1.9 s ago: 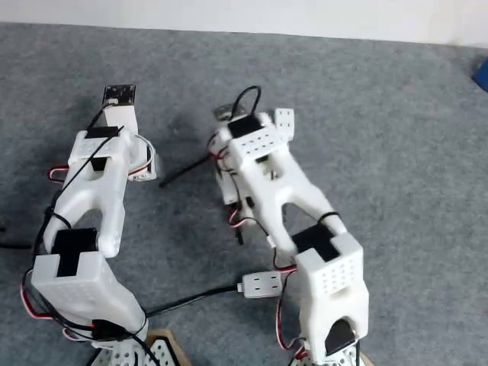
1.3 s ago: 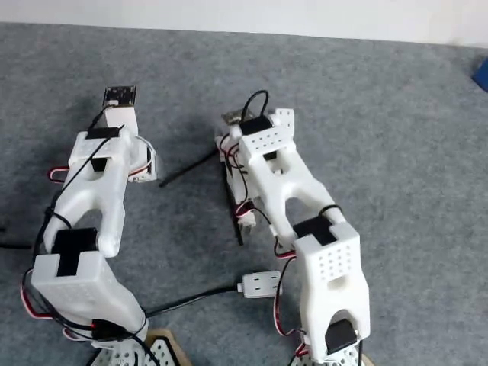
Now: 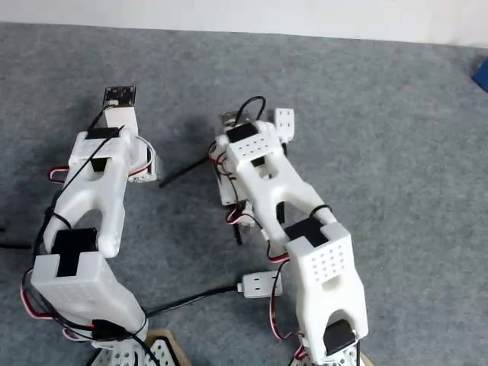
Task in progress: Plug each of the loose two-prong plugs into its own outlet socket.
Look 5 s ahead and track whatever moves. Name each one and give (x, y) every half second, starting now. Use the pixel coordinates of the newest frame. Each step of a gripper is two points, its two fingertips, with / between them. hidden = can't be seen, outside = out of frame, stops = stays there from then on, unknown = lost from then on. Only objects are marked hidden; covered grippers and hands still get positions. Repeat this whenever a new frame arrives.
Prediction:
white two-prong plug with black cord: (247, 217) (247, 217) (278, 214) (261, 224) (240, 233) (252, 230) (263, 218) (248, 221) (246, 227) (253, 229) (265, 236)
left gripper: (126, 175)/(162, 173) (126, 175)/(162, 173) (162, 183)/(194, 194) (191, 205)/(229, 232) (197, 213)/(243, 247) (191, 207)/(239, 240) (188, 203)/(238, 239) (187, 195)/(235, 235) (184, 188)/(231, 229) (176, 186)/(228, 221) (158, 183)/(214, 207)
right gripper: (252, 211)/(239, 214) (254, 211)/(242, 213) (283, 203)/(271, 206) (266, 213)/(254, 217) (244, 223)/(232, 227) (255, 219)/(243, 223) (267, 208)/(255, 211) (253, 211)/(241, 215) (250, 217)/(238, 222) (256, 219)/(243, 225) (267, 225)/(255, 232)

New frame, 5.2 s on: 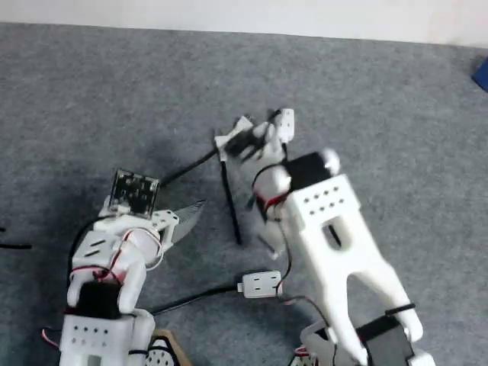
white outlet socket with black cord: (261, 284) (261, 284) (261, 284) (261, 284) (260, 284) (259, 281) (258, 274) (258, 270) stops
white two-prong plug with black cord: (272, 239) hidden hidden hidden hidden hidden hidden hidden (252, 266) (253, 266) (256, 266)
left gripper: (149, 181)/(206, 201) (169, 204)/(198, 218) (175, 210)/(213, 230) (175, 210)/(213, 230) (175, 210)/(214, 229) (175, 210)/(214, 229) (175, 210)/(214, 229) (175, 210)/(213, 229) (175, 210)/(209, 228) (192, 224)/(218, 250) (221, 249)/(236, 286)
right gripper: (274, 229)/(263, 235) (269, 261)/(265, 273) (265, 274)/(265, 287) (264, 274)/(265, 287) (262, 275)/(264, 287) (260, 273)/(260, 285) (258, 265)/(256, 282) (273, 241)/(264, 263) (311, 197)/(289, 214) (341, 193)/(315, 202) (366, 215)/(340, 216)

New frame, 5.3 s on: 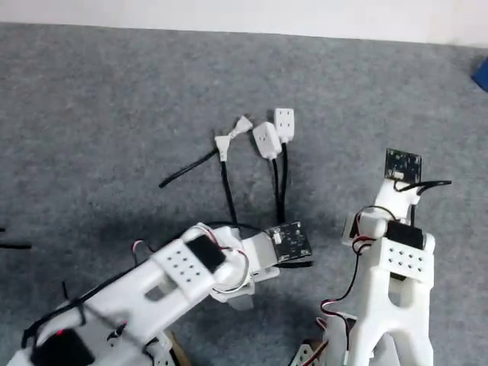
white outlet socket with black cord: (257, 268) (261, 266) (222, 206) hidden hidden hidden (19, 162) stops
white two-prong plug with black cord: (258, 266) (268, 266) hidden hidden (19, 142) (29, 148) (37, 153) stops
left gripper: (238, 263)/(247, 307) (249, 255)/(257, 285) (213, 195)/(225, 216) (70, 141)/(94, 147) (0, 158)/(26, 153) (2, 165)/(34, 161) (16, 165)/(55, 162) (79, 132)/(126, 127) (223, 129)/(259, 144) (262, 142)/(293, 162) (247, 141)/(279, 162)
right gripper: (381, 229)/(355, 223) (376, 231)/(350, 228) (372, 234)/(346, 232) (370, 236)/(345, 233) (370, 236)/(344, 234) (368, 237)/(342, 235) (367, 237)/(341, 235) (366, 237)/(340, 235) (363, 238)/(337, 237) stops

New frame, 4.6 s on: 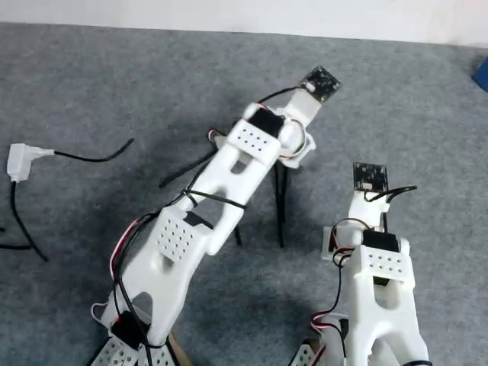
white outlet socket with black cord: hidden (249, 144) hidden (236, 152) (236, 152) (236, 152) (236, 152) hidden hidden (226, 253) (230, 273)
left gripper: (263, 145)/(294, 165) (243, 139)/(275, 161) (251, 145)/(285, 169) (240, 147)/(269, 163) (228, 136)/(259, 147) (224, 141)/(259, 143) (223, 156)/(256, 156) (233, 160)/(257, 170) (245, 161)/(259, 183) (224, 240)/(225, 266) (217, 251)/(218, 280)
right gripper: (362, 239)/(336, 237) (362, 240)/(336, 238) (358, 241)/(332, 240) (356, 241)/(330, 240) (356, 241)/(330, 240) (356, 241)/(330, 240) (356, 241)/(330, 240) (356, 241)/(330, 240) (356, 241)/(330, 240) (355, 241)/(329, 240) (352, 241)/(326, 241)

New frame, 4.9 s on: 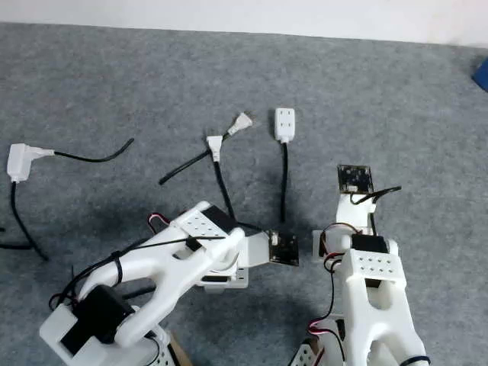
white two-prong plug with black cord: (241, 123) (241, 123) (241, 123) hidden (241, 123) hidden hidden (253, 138) stops
left gripper: (222, 260)/(221, 288) (197, 217)/(206, 245) (137, 174)/(166, 192) (122, 181)/(162, 181) (122, 181)/(162, 182) (124, 181)/(164, 182) (126, 181)/(165, 182) (142, 175)/(177, 189) (144, 186)/(198, 210) (154, 193)/(210, 222) (150, 193)/(206, 220)
right gripper: (352, 241)/(326, 241) (352, 241)/(326, 241) (309, 204)/(284, 209) (237, 141)/(214, 146) (224, 154)/(206, 161) (234, 150)/(220, 156) (245, 146)/(233, 152) (265, 235)/(255, 244) (248, 247)/(239, 255) (237, 248)/(227, 257) (239, 249)/(229, 258)

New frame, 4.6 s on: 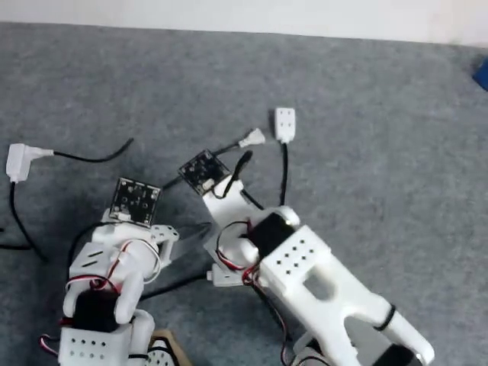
left gripper: (156, 194)/(211, 224) (148, 193)/(205, 219) (140, 191)/(199, 214) (141, 191)/(200, 212) (158, 197)/(210, 228) (153, 197)/(209, 225) (124, 191)/(194, 204) (124, 191)/(194, 204) (131, 191)/(198, 208) (138, 192)/(203, 211) (143, 192)/(207, 214)
right gripper: (235, 249)/(226, 258) (240, 249)/(230, 258) (245, 249)/(235, 258) (243, 256)/(234, 265) (229, 258)/(221, 268) (232, 258)/(223, 267) (245, 254)/(235, 263) (252, 240)/(242, 249) (254, 245)/(244, 255) (256, 250)/(245, 260) (258, 254)/(246, 264)

